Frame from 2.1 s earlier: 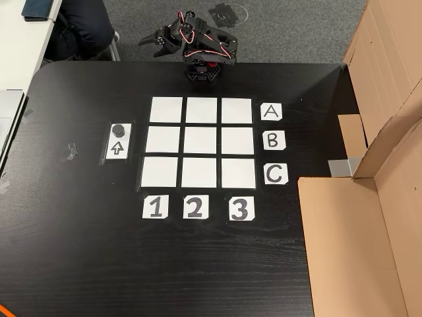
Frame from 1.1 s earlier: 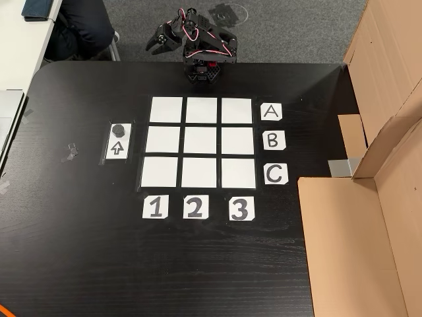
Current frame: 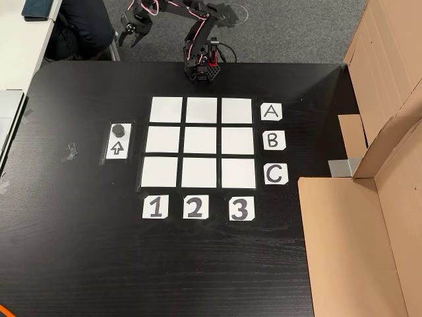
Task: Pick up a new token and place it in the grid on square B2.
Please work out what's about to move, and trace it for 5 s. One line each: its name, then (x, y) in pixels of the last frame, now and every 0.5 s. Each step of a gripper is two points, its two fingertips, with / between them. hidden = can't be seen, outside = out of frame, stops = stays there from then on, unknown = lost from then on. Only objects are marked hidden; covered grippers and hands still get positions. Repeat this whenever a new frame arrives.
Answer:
gripper: (129, 48)/(121, 48) (121, 66)/(112, 69) (114, 88)/(102, 93) (114, 105)/(101, 112) (120, 117)/(109, 126) (124, 123)/(113, 132) (126, 125)/(115, 134) (124, 127)/(113, 136) (123, 127)/(112, 136) (123, 127)/(113, 135) (123, 127)/(116, 133)

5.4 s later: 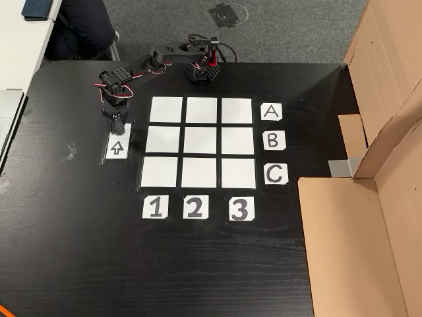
dark grey octagonal token: (119, 129) (123, 115) (141, 105) (169, 109) (183, 121) (191, 124) (194, 127) (197, 131) (198, 134) stops
gripper: (122, 127)/(116, 132) (113, 109)/(106, 113) (129, 102)/(124, 105) (172, 109)/(169, 114) (184, 120)/(182, 126) (191, 122)/(190, 129) (194, 125)/(193, 132) (198, 131)/(198, 138) (198, 134)/(198, 141) stops

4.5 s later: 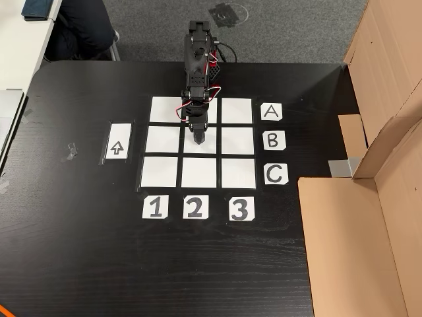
gripper: (199, 134)/(199, 142) (199, 134)/(199, 142) (199, 133)/(200, 148) (202, 131)/(203, 149) (202, 126)/(203, 144) (203, 106)/(205, 120) (228, 86)/(239, 95) (252, 70)/(269, 68) (260, 60)/(271, 54) (259, 61)/(263, 57) (254, 65)/(254, 64)

